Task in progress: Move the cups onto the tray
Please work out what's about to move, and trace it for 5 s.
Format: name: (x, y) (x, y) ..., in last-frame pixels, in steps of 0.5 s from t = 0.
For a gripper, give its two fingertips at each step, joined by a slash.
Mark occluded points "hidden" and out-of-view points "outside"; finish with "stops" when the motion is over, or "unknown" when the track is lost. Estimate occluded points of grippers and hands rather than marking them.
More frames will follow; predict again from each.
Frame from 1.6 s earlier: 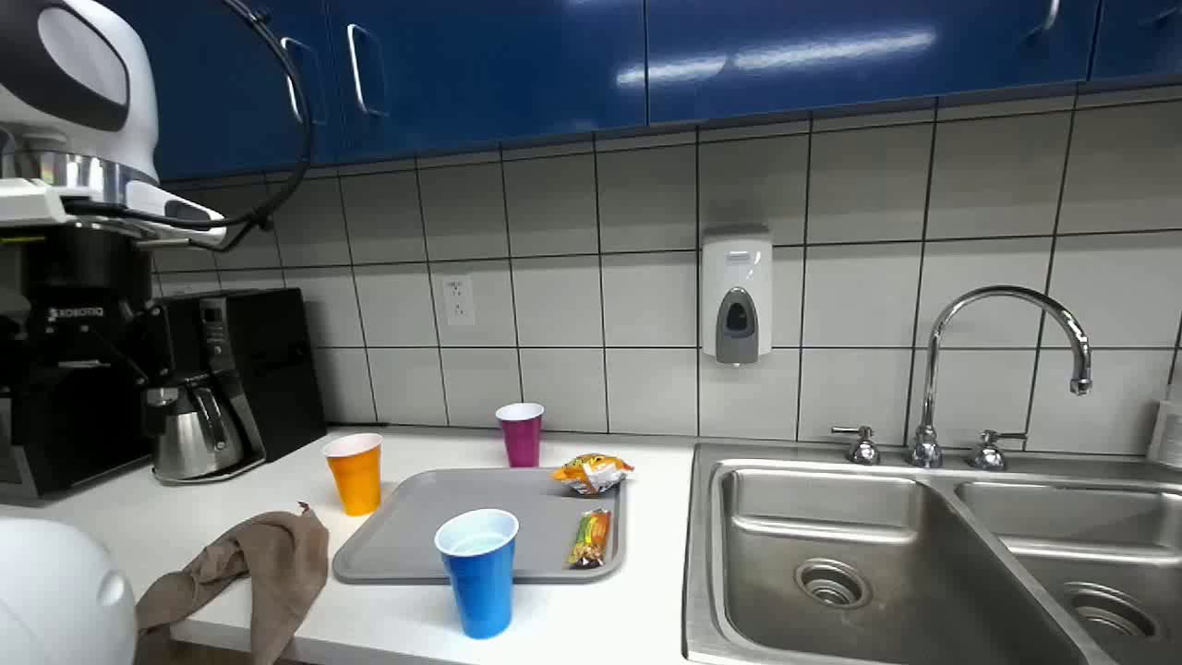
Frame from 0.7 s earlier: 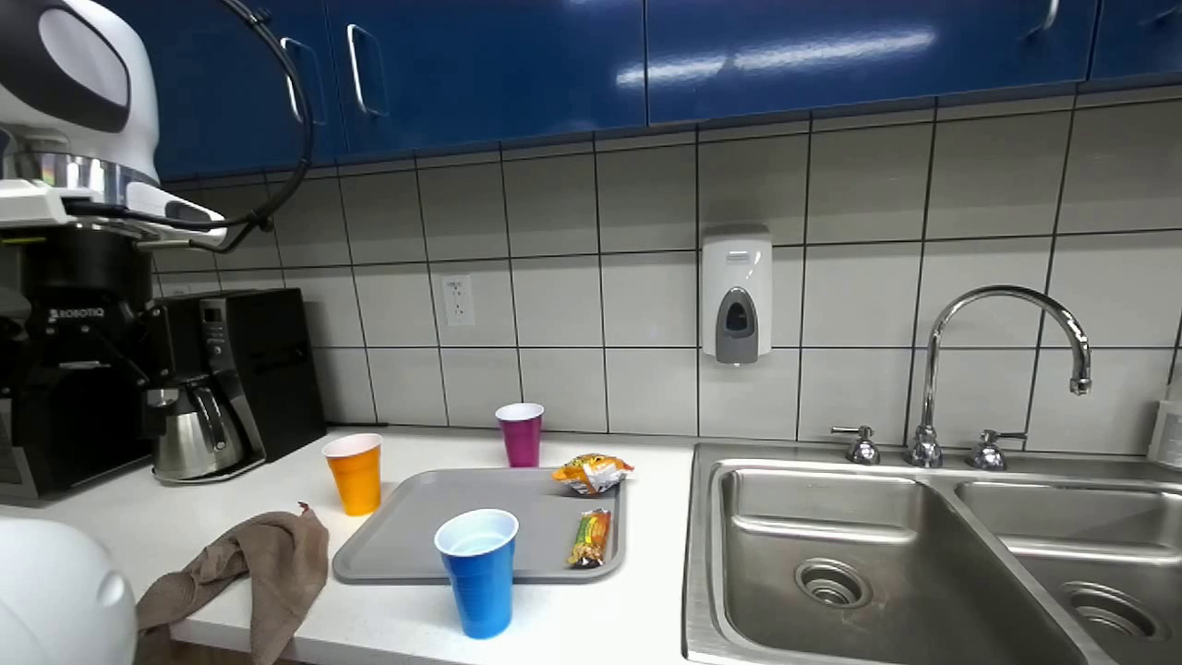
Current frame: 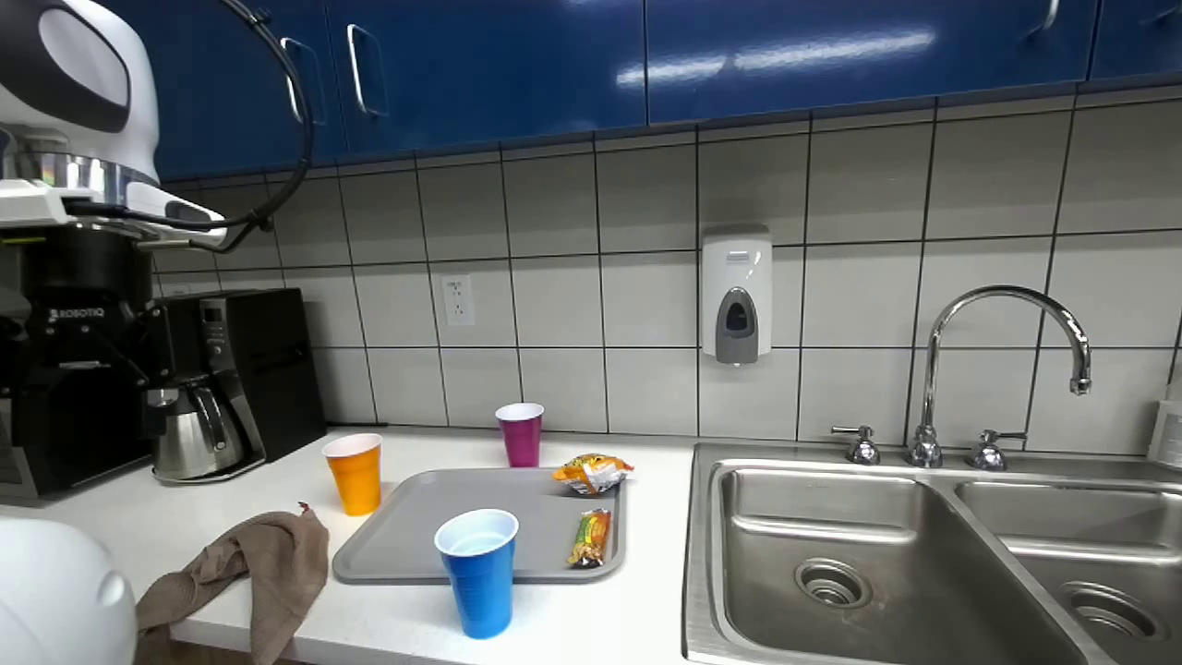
gripper: (157, 434)/(42, 442) (158, 434)/(43, 442) (257, 420)/(156, 429) (346, 426)/(258, 433) (402, 444)/(325, 450) (441, 464)/(369, 468) (455, 485)/(385, 488) (466, 505)/(398, 510) (470, 525)/(403, 530) (472, 538)/(405, 544) (463, 547)/(417, 550)

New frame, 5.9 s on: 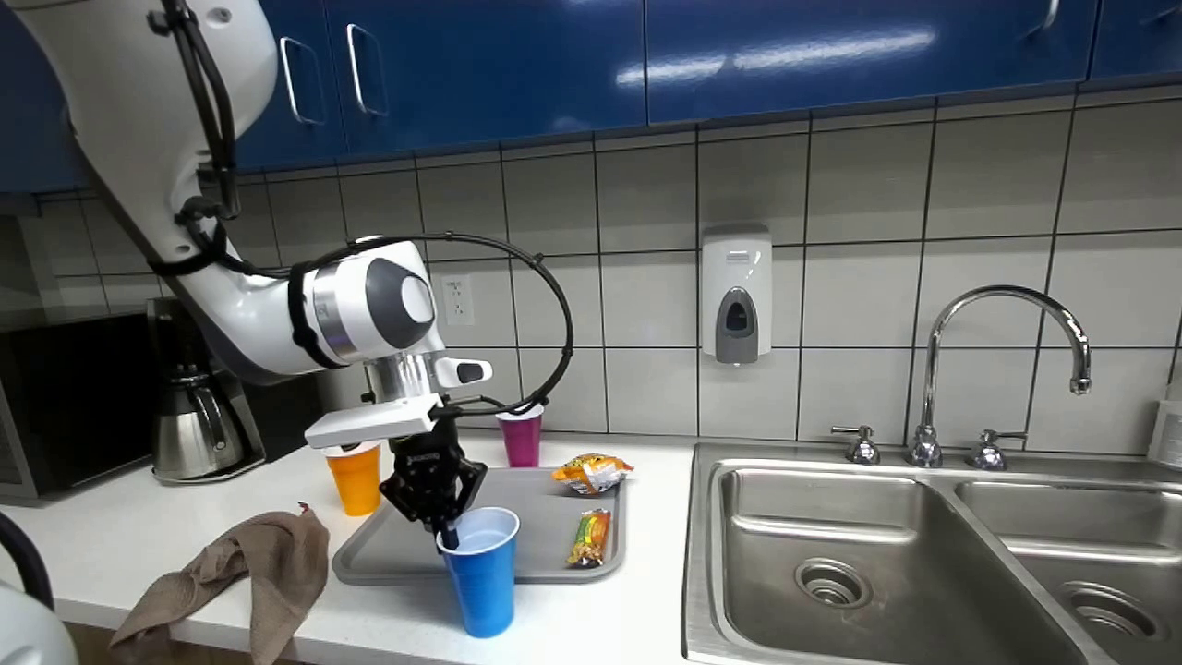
blue plastic cup: (482, 571) (482, 555) (486, 514) (496, 510) (507, 507) (517, 505) (518, 511) stops
gripper: (452, 549)/(448, 550) (452, 534)/(449, 535) (457, 496)/(453, 497) (466, 478)/(463, 479) (478, 480)/(475, 481) (492, 486)/(489, 486) (498, 490)/(495, 490) (513, 485)/(479, 490) (509, 447)/(454, 457) (487, 422)/(432, 433) (483, 423)/(428, 433)

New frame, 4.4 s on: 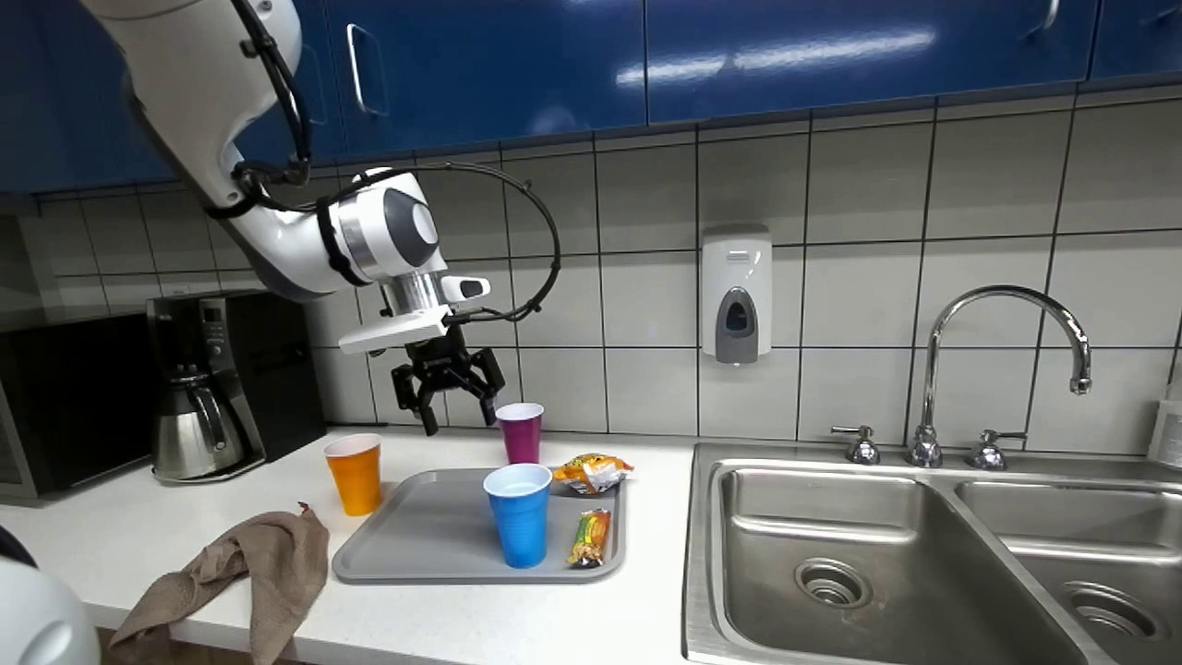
gripper: (491, 423)/(436, 434) (483, 423)/(428, 433) (483, 423)/(427, 433) (482, 425)/(427, 435) (470, 433)/(416, 440) (447, 431)/(396, 436) (418, 424)/(367, 429) (405, 430)/(354, 434) (398, 441)/(347, 444) (394, 454)/(343, 457) (385, 458)/(353, 459)

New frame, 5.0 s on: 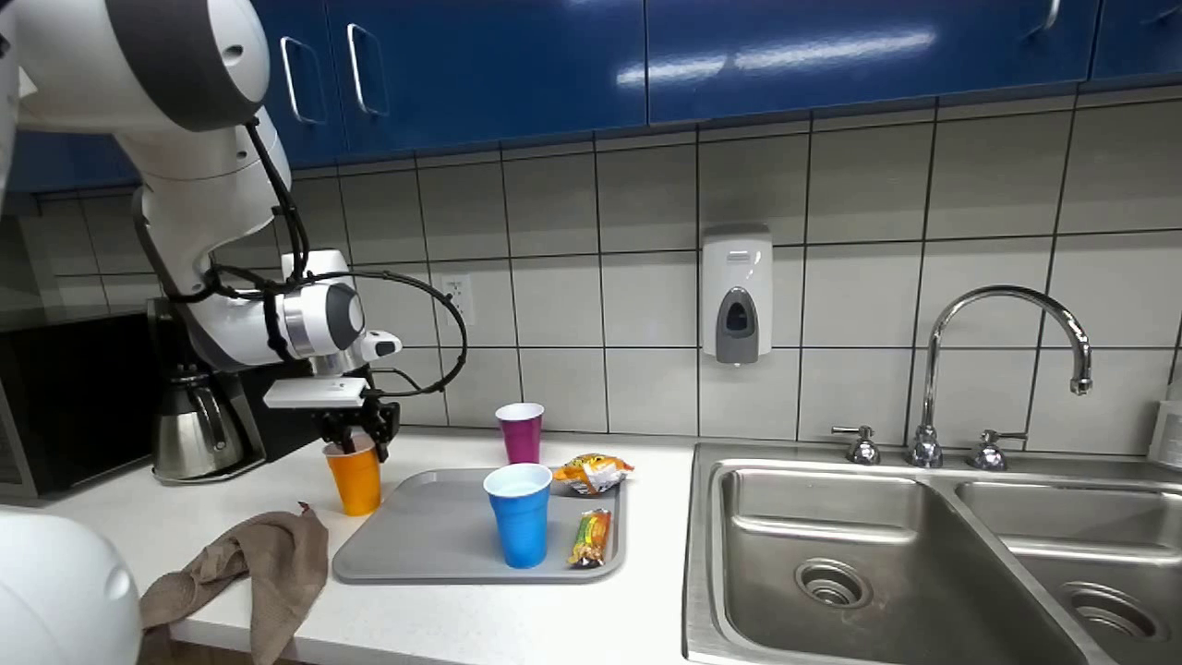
orange plastic cup: (355, 473) (349, 475) (343, 464) (341, 452) (352, 443) (378, 452) (397, 465) (399, 473) (401, 480) stops
gripper: (385, 458)/(353, 459) (371, 459)/(369, 459) (362, 453)/(360, 453) (362, 439)/(360, 438) (376, 427)/(374, 427) (401, 437)/(399, 437) (423, 450)/(421, 450) (426, 459)/(424, 459) (426, 464)/(424, 463) (427, 468)/(425, 468) (440, 468)/(411, 466)

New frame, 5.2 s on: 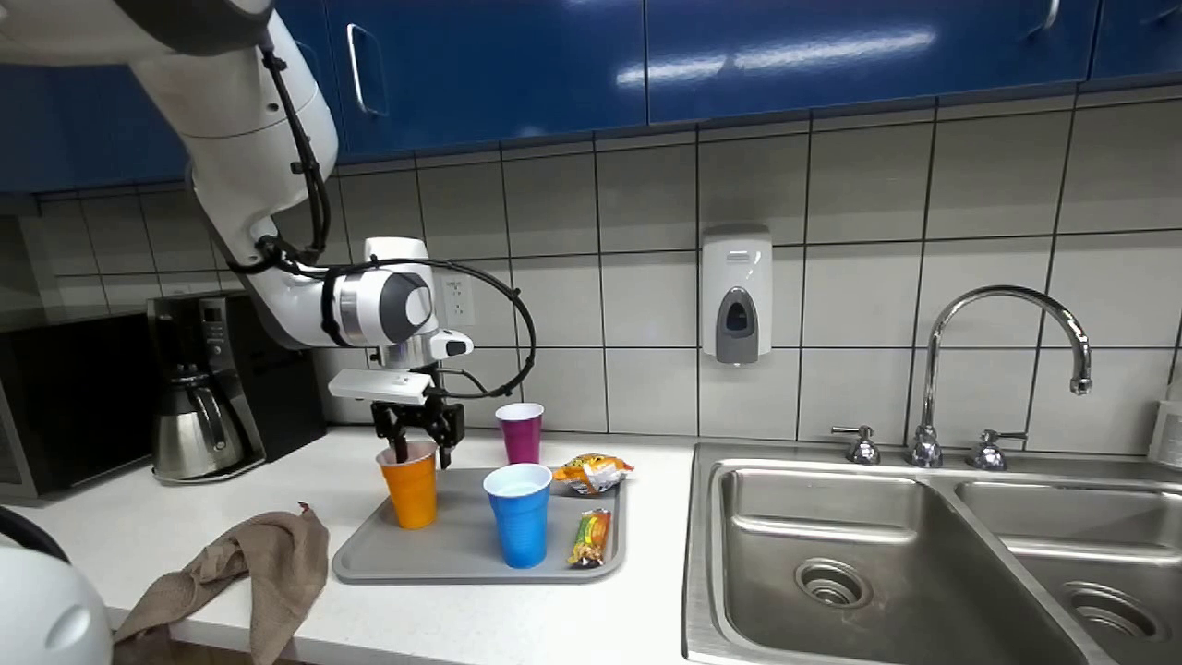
gripper: (446, 465)/(405, 462) (455, 442)/(404, 440) (471, 429)/(421, 427) (495, 424)/(448, 421) (515, 429)/(474, 423) (535, 423)/(500, 414) (547, 420)/(516, 409) (553, 432)/(524, 420) (547, 433)/(533, 427) (538, 429)/(537, 429) (534, 428)/(532, 428)

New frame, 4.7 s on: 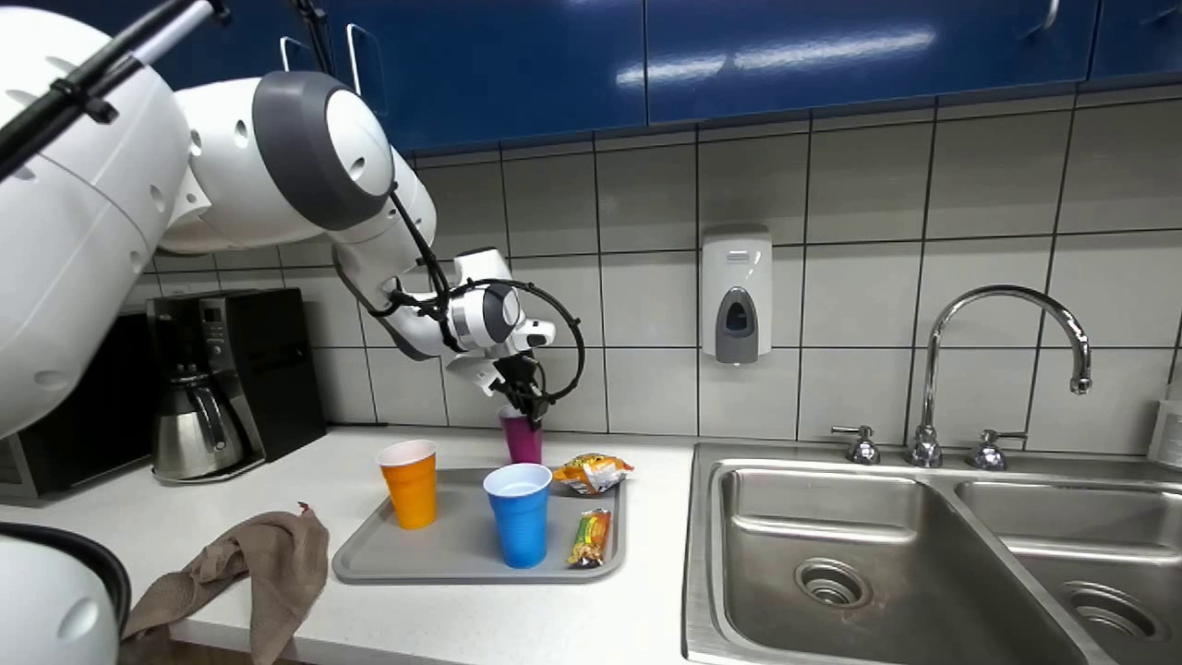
purple plastic cup: (523, 436) (516, 430) (510, 424) (505, 420) (500, 432) (499, 446) (499, 460) stops
gripper: (538, 429)/(536, 429) (530, 427)/(529, 426) (526, 415)/(525, 415) (522, 410)/(520, 410) (517, 420)/(515, 420) (513, 439)/(512, 438) (518, 457)/(516, 456) (529, 456)/(508, 451) (537, 422)/(497, 416) (518, 418)/(475, 415) (495, 415)/(448, 414)

